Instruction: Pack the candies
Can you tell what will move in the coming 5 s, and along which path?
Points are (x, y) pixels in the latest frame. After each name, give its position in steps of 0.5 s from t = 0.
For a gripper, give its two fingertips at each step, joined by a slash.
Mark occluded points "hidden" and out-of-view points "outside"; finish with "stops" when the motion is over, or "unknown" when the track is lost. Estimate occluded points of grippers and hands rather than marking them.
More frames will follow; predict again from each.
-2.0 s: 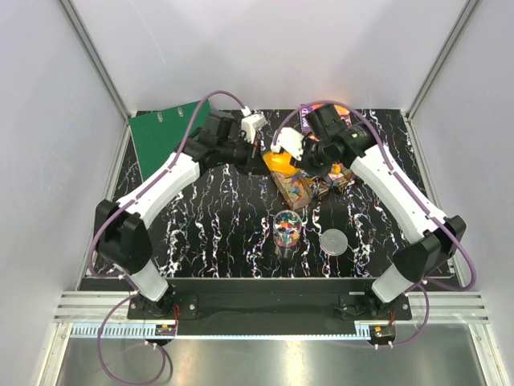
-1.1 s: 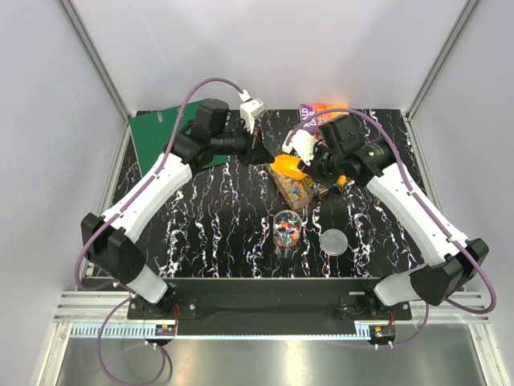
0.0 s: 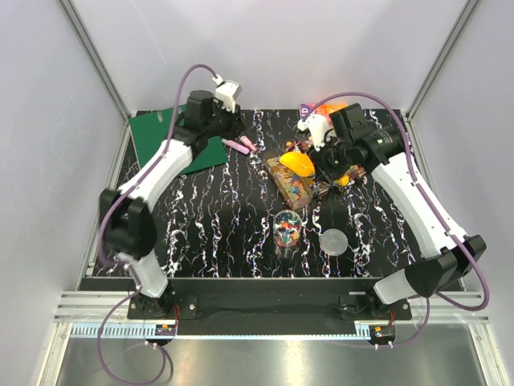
yellow plastic scoop: (312, 169) (327, 183) (336, 196) (338, 187) (334, 179) (338, 192) (328, 192) (324, 191) (319, 189) stops
clear divided candy tray: (314, 168) (314, 168) (319, 167) (324, 168) stops
robot's left gripper: (242, 126)/(246, 128) (253, 162)/(253, 162) (281, 193)/(281, 193) (300, 199)/(300, 199) (265, 186)/(267, 187) (258, 179)/(261, 180) (250, 188)/(253, 188) (248, 186)/(251, 187) (247, 185)/(249, 186) (256, 147)/(256, 147) (272, 150)/(272, 150)
robot's right gripper: (318, 177)/(322, 172) (332, 191)/(337, 187) (342, 204)/(347, 200) (343, 189)/(348, 185) (338, 185)/(343, 181) (343, 198)/(348, 194) (333, 198)/(337, 193) (332, 201)/(335, 196) (325, 198)/(329, 194) stops

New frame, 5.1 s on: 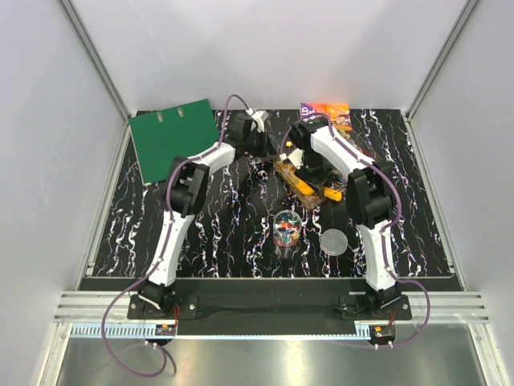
yellow plastic scoop: (316, 189) (308, 183) (302, 185) (299, 188) (298, 187) (298, 184) (297, 181) (301, 183) (313, 193) (331, 219) (331, 219)
robot's left gripper: (276, 153)/(276, 153) (281, 160)/(281, 160) (284, 161)/(284, 161) (264, 151)/(268, 151) (238, 138)/(242, 138) (229, 140)/(233, 140) (225, 142)/(229, 143) (218, 145)/(223, 146) (213, 145)/(218, 147) (209, 152)/(214, 153) (209, 158)/(214, 160)
robot's right gripper: (322, 198)/(326, 194) (311, 191)/(315, 188) (305, 194)/(309, 191) (305, 200)/(309, 197) (304, 200)/(308, 197) (305, 199)/(309, 196) (307, 195)/(311, 191) (310, 197)/(314, 193) (326, 213)/(328, 207) (349, 229)/(351, 223) (353, 221)/(353, 215)

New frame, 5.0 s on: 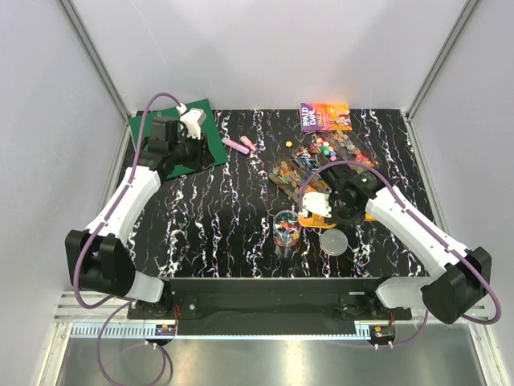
yellow plastic scoop: (331, 219) (320, 216) (317, 212) (312, 214) (307, 218) (300, 210) (285, 190) (275, 171) (290, 147) (323, 144) (353, 155)
robot's left gripper: (208, 158)/(214, 160) (206, 160)/(211, 161) (204, 159)/(209, 160) (205, 158)/(210, 158) (214, 159)/(222, 160) (222, 159)/(223, 159) (245, 171)/(245, 171) (252, 165)/(252, 165) (256, 155)/(256, 155) (230, 141)/(236, 142) (234, 155)/(239, 156)
robot's right gripper: (353, 221)/(353, 215) (345, 212)/(344, 205) (348, 201)/(346, 194) (340, 199)/(337, 193) (343, 203)/(340, 196) (339, 195)/(336, 189) (316, 192)/(316, 185) (299, 175)/(300, 168) (291, 163)/(294, 155) (351, 139)/(357, 134) (359, 157)/(364, 153)

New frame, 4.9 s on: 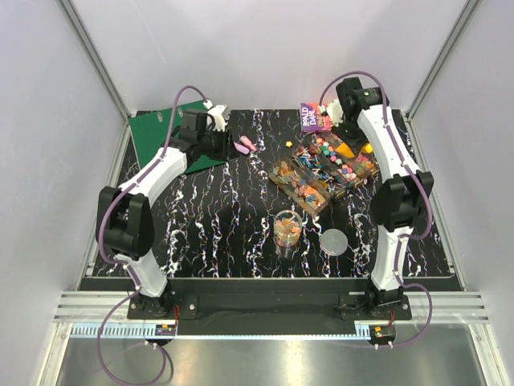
yellow plastic scoop: (352, 149) (353, 164) (347, 163) (340, 160) (339, 161) (339, 160) (336, 162) (333, 162) (333, 160) (335, 157) (334, 174)
robot's right gripper: (358, 154)/(362, 149) (362, 170)/(367, 166) (359, 168)/(363, 164) (352, 166)/(355, 162) (346, 168)/(350, 165) (342, 169)/(345, 167) (341, 173)/(345, 171) (341, 176)/(345, 174) (338, 173)/(343, 171) (342, 166)/(347, 164) (342, 187)/(346, 183)

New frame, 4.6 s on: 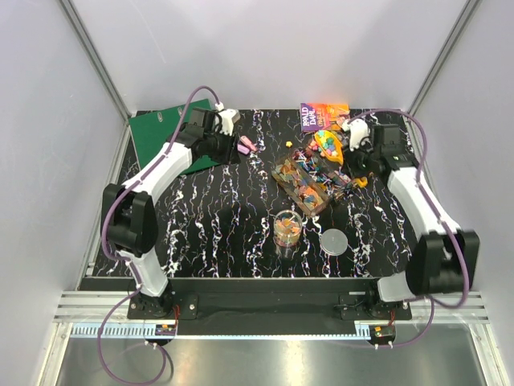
yellow plastic scoop: (337, 156) (333, 181) (330, 206) (325, 215) (320, 208) (319, 206) (340, 198) (394, 177) (390, 184) stops
robot's left gripper: (234, 159)/(239, 161) (228, 156)/(234, 158) (222, 165)/(228, 167) (216, 170)/(222, 172) (214, 169)/(221, 171) (212, 166)/(218, 168) (183, 163)/(209, 165) (171, 173)/(197, 170) (176, 169)/(201, 168) (181, 160)/(206, 161) (186, 161)/(212, 163)
robot's right gripper: (343, 170)/(348, 167) (347, 196)/(350, 191) (353, 218)/(353, 211) (344, 220)/(343, 214) (340, 204)/(339, 197) (338, 202)/(336, 195) (366, 207)/(368, 200) (396, 192)/(402, 191) (390, 198)/(396, 198) (379, 185)/(397, 176) (345, 242)/(341, 215)

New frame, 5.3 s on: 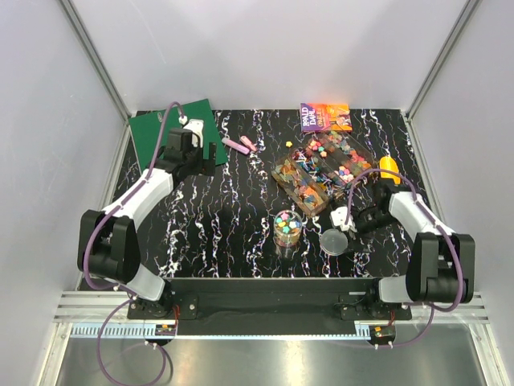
round silver jar lid: (333, 242) (333, 242) (333, 242) (333, 242) (333, 242) (333, 242) (327, 238) (313, 225) (298, 214) (289, 220) (290, 222)
robot's left gripper: (187, 164)/(212, 167) (188, 166)/(213, 169) (188, 166)/(213, 169) (189, 166)/(214, 169) (190, 166)/(215, 170) (191, 167)/(216, 170) (191, 167)/(216, 170) (191, 167)/(216, 169) (185, 169)/(210, 171) (180, 176)/(206, 177) (179, 176)/(205, 176)
robot's right gripper: (342, 251)/(335, 224) (338, 253)/(328, 228) (338, 248)/(326, 225) (340, 253)/(326, 231) (339, 251)/(325, 229) (339, 252)/(325, 230) (338, 250)/(326, 228) (331, 208)/(320, 183) (304, 225)/(288, 202) (296, 228)/(280, 207) (298, 231)/(282, 211)

